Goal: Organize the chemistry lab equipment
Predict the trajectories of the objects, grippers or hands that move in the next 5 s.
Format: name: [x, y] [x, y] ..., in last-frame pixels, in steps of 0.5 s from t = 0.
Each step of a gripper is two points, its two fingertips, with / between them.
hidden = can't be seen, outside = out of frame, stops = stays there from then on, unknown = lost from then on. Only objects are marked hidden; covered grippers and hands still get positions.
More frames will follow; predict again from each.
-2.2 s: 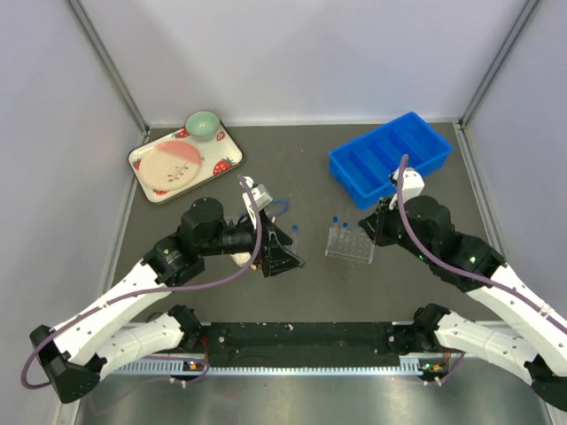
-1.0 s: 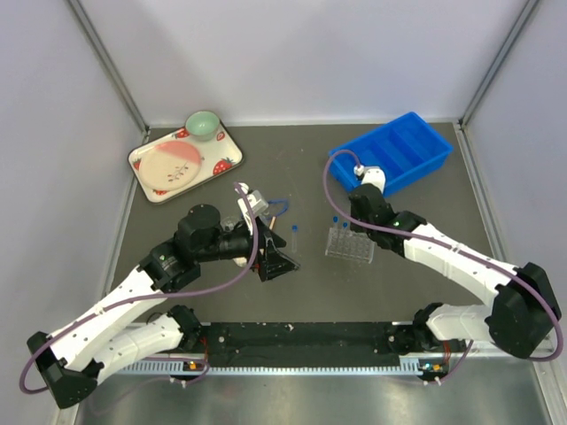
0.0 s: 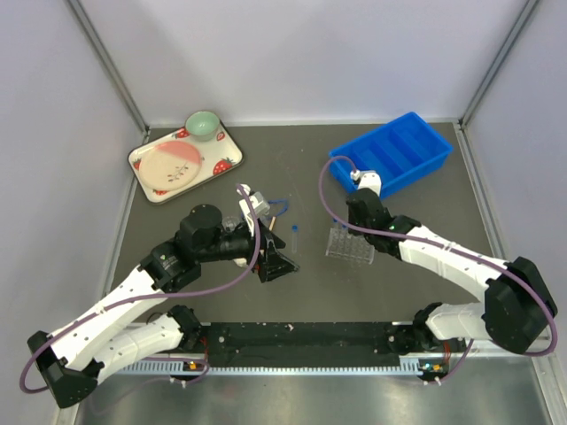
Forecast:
blue-capped test tube: [294, 239] [294, 239] [294, 239] [294, 239] hidden [293, 239] [291, 238] [288, 238] [297, 246] [307, 263] [303, 279]
robot's left gripper: [286, 245]/[299, 267] [286, 245]/[299, 267] [286, 245]/[300, 266] [285, 240]/[305, 255] [281, 234]/[306, 240] [283, 237]/[301, 239] [287, 239]/[294, 239] [288, 241]/[288, 241] [299, 242]/[299, 242] [308, 266]/[308, 266] [303, 281]/[303, 281]
robot's right gripper: [354, 218]/[355, 218] [352, 220]/[354, 220] [349, 221]/[357, 220] [358, 205]/[369, 204] [368, 206]/[380, 205] [371, 216]/[381, 215] [368, 219]/[379, 218] [367, 221]/[377, 220] [358, 229]/[368, 227] [332, 252]/[343, 243] [315, 262]/[321, 252]

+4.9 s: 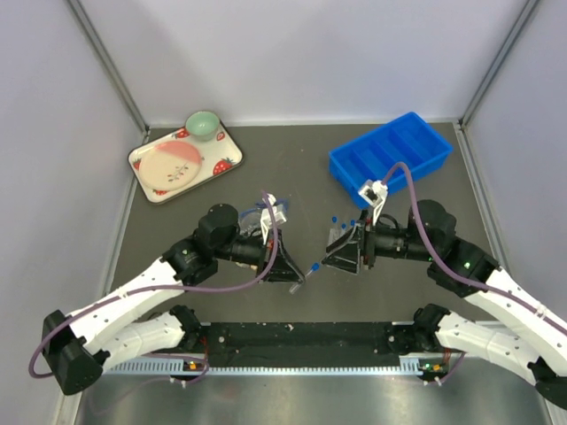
blue-capped test tube: [304, 278] [301, 281] [301, 279] [306, 270] [326, 250] hidden hidden hidden hidden hidden hidden
robot's left gripper: [305, 279]/[305, 279] [301, 282]/[301, 282] [301, 282]/[301, 282] [304, 269]/[305, 287] [295, 253]/[307, 273] [283, 247]/[301, 265] stops
robot's right gripper: [320, 259]/[326, 249] [306, 272]/[310, 263] [303, 274]/[304, 272] [305, 265]/[306, 264] [338, 236]/[340, 235] [368, 226]/[371, 226] [366, 223]/[369, 223] [362, 222]/[364, 222] stops

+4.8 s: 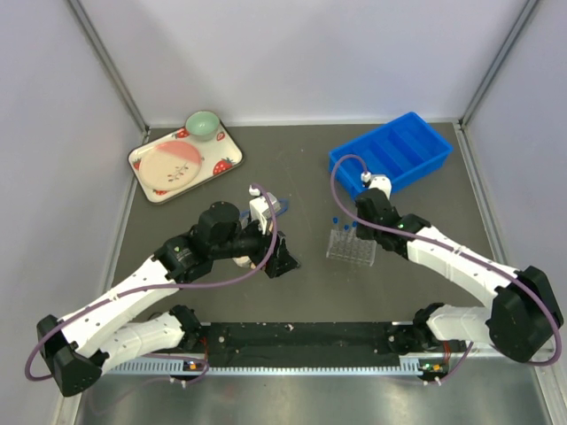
clear test tube rack: [351, 248] [352, 250] [353, 251] [353, 251] [353, 251] hidden [353, 250] hidden [387, 224] [389, 221] [390, 218]
blue-capped test tube: hidden hidden hidden hidden hidden hidden hidden [365, 232] [377, 222] hidden hidden
robot's right gripper: [361, 226]/[364, 226] [362, 230]/[364, 229] [360, 232]/[363, 232] [356, 233]/[369, 233] [328, 244]/[345, 240] [296, 250]/[324, 241] [290, 249]/[319, 241] [298, 258]/[327, 251] [326, 250]/[355, 248] [347, 236]/[377, 240] [352, 235]/[382, 238]

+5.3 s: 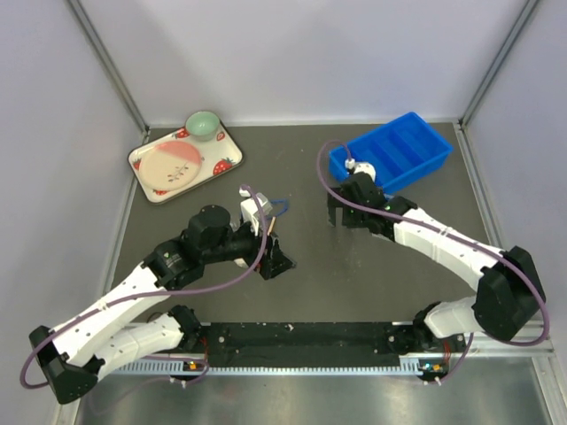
blue divided bin: [391, 158] [391, 158] [391, 158] [390, 159] [387, 161] [376, 165] [349, 169] [333, 174] [323, 180] [318, 182] [317, 182]
robot's left gripper: [277, 244]/[295, 263] [272, 244]/[290, 264] [267, 245]/[285, 265] [264, 246]/[284, 266] [263, 246]/[283, 266] [263, 246]/[283, 266] [262, 247]/[281, 267] [261, 247]/[280, 268] [257, 250]/[277, 270] [254, 250]/[274, 269] [229, 225]/[255, 243]
robot's right gripper: [332, 217]/[363, 216] [318, 184]/[348, 178] [329, 167]/[357, 159] [332, 176]/[347, 171] [332, 168]/[338, 166] [318, 164]/[322, 163] [291, 171]/[294, 170] [274, 180]/[277, 179] [261, 191]/[264, 189] [259, 199]/[278, 190] [253, 183]/[274, 172]

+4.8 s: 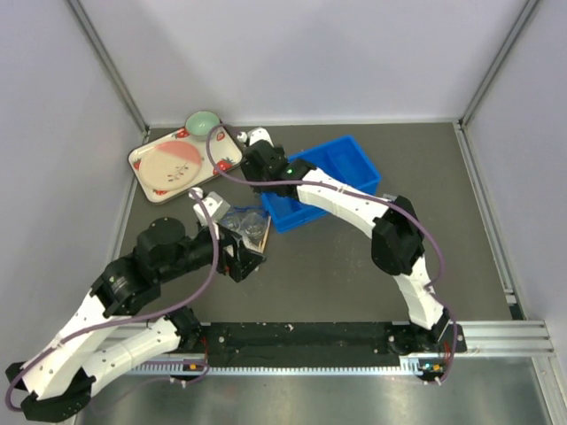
robot's left gripper: [242, 237]/[266, 256] [183, 213]/[216, 218] [150, 225]/[188, 219] [178, 237]/[213, 235] [203, 240]/[236, 238] [204, 238]/[233, 231] [202, 243]/[231, 234] [207, 237]/[232, 229] [204, 248]/[228, 241] [204, 252]/[228, 246] [210, 248]/[224, 244]
robot's right gripper: [258, 185]/[279, 175] [234, 213]/[251, 197] [224, 250]/[238, 230] [274, 207]/[294, 195] [271, 201]/[291, 189] [281, 211]/[302, 199] [286, 220]/[306, 208] stops

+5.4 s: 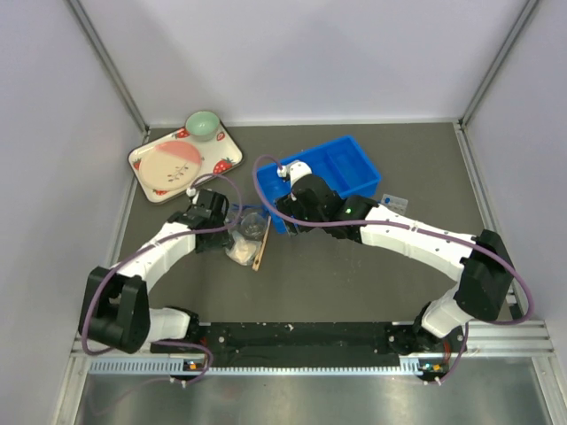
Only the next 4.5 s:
robot's left gripper: [208, 247]/[223, 243] [215, 207]/[231, 204] [247, 178]/[263, 181] [263, 169]/[275, 177] [271, 179]/[280, 189] [267, 184]/[276, 193] [267, 186]/[277, 195] [267, 185]/[277, 195] [267, 178]/[279, 189] [263, 153]/[277, 164]
robot's right gripper: [286, 223]/[306, 211] [294, 216]/[316, 204] [320, 219]/[343, 208] [322, 232]/[345, 222] [323, 232]/[345, 222] [323, 235]/[344, 224] stops

